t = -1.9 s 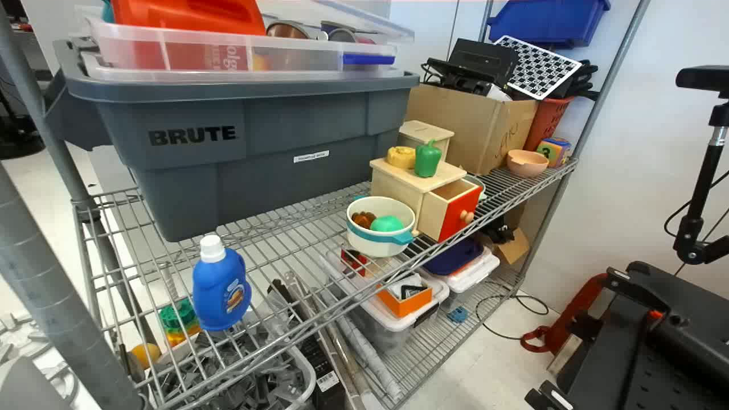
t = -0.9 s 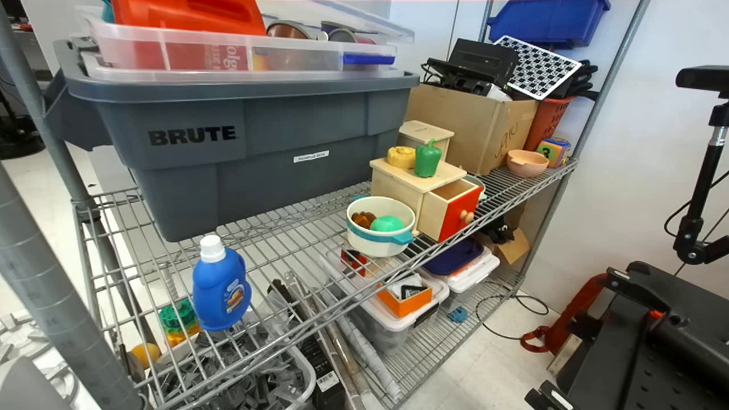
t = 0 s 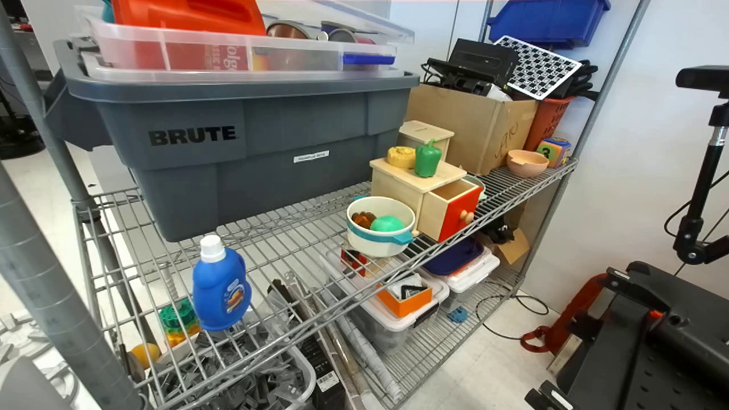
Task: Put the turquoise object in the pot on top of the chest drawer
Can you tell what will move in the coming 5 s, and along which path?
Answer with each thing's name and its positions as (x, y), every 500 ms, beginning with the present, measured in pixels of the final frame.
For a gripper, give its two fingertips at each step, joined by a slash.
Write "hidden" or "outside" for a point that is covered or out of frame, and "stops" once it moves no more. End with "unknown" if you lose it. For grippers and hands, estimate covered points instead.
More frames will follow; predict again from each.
gripper: outside outside (645, 7)/outside outside outside outside outside outside outside outside (585, 47)/(569, 31)

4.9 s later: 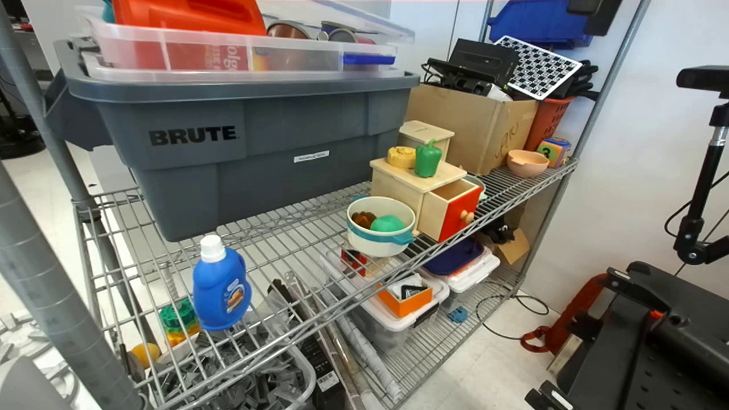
gripper: (591, 37)/(577, 19) (555, 101)/(531, 103) (542, 126)/(515, 139) (525, 152)/(501, 166) (523, 152)/(499, 166) (523, 153)/(499, 167) (501, 170)/(480, 187) (464, 197)/(443, 217) (448, 189)/(427, 210) (434, 184)/(412, 204) (419, 176)/(398, 195)

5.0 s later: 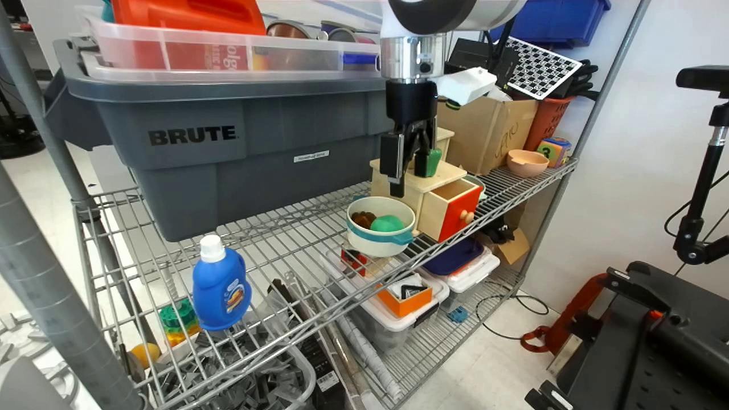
turquoise ball: (387, 229) (387, 229) (387, 229) (387, 229) (387, 229) (387, 229) (388, 230) (391, 232) (382, 241) (370, 245) (366, 249)
white pot with teal handles: (380, 227) (380, 227) (380, 227) (380, 227) (380, 227) (380, 227) (381, 227) (383, 229) (378, 238) (360, 247) (359, 247)
brown toy: (363, 221) (363, 221) (363, 221) (363, 221) (363, 221) (363, 221) (364, 222) (364, 224) (357, 233) (339, 243) (338, 243)
gripper: (419, 176)/(398, 195) (406, 184)/(384, 204) (400, 187)/(377, 207) (399, 187)/(376, 206) (394, 201)/(371, 221) (385, 205)/(365, 224) (378, 218)/(369, 226) (371, 225)/(371, 225) (359, 239)/(359, 240) (356, 240)/(355, 241) (360, 230)/(360, 231)

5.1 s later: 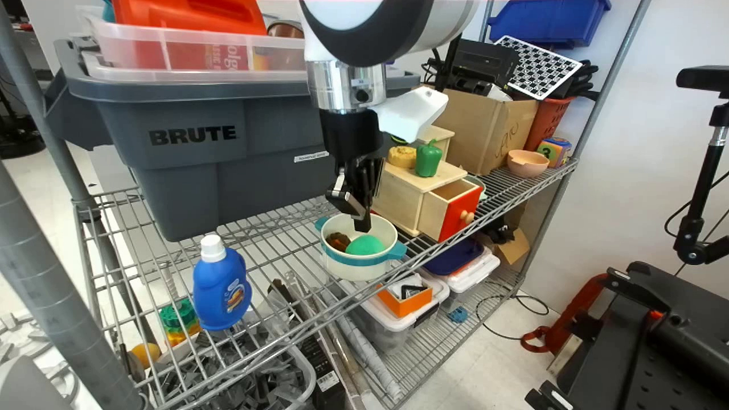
gripper: (362, 228)/(362, 228) (378, 218)/(365, 234) (390, 202)/(365, 231) (394, 202)/(369, 231) (402, 196)/(377, 222) (392, 206)/(367, 233) (386, 216)/(362, 243) (378, 231)/(368, 244) (369, 243)/(369, 243) (365, 243)/(365, 243) (360, 243)/(359, 243)

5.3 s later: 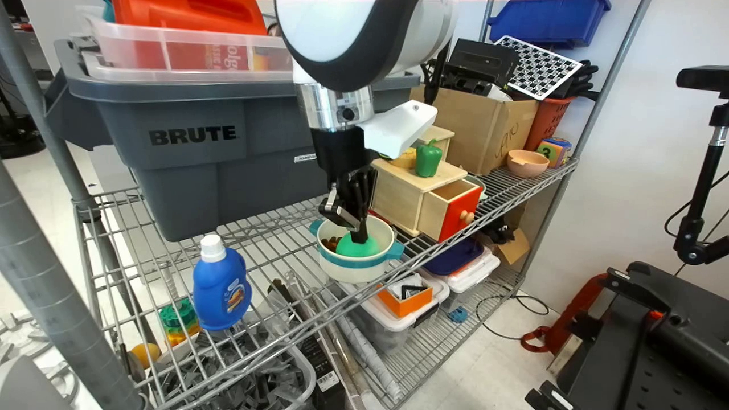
turquoise ball: (358, 249) (362, 241) (367, 232) (379, 210) (413, 175) (449, 146) (479, 133) (486, 122) (462, 127) (454, 135) (451, 143)
gripper: (359, 238)/(359, 239) (362, 228)/(362, 228) (369, 218)/(369, 219) (382, 198)/(381, 199) (420, 160)/(420, 160) (460, 128)/(460, 128) (490, 118)/(489, 119) (497, 106)/(496, 106) (473, 107)/(473, 107) (452, 133)/(452, 133) (453, 134)/(452, 134)

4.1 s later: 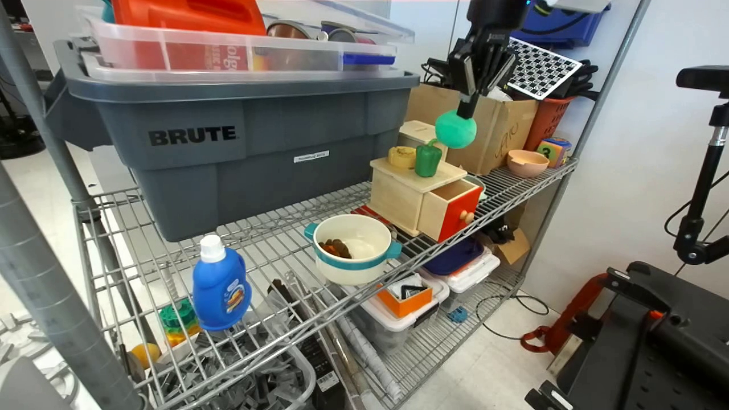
turquoise ball: (456, 129) (453, 137) (451, 145) (449, 152) (460, 156) (476, 153) (482, 141) (472, 129) (453, 136) (448, 144) (446, 153)
gripper: (464, 116)/(463, 116) (452, 133)/(451, 133) (454, 135)/(453, 135) (457, 140)/(456, 141) (468, 144)/(468, 144) (485, 144)/(484, 144) (491, 129)/(490, 129) (480, 117)/(479, 117) (458, 125)/(458, 125) (454, 128)/(449, 129) (461, 124)/(441, 129)

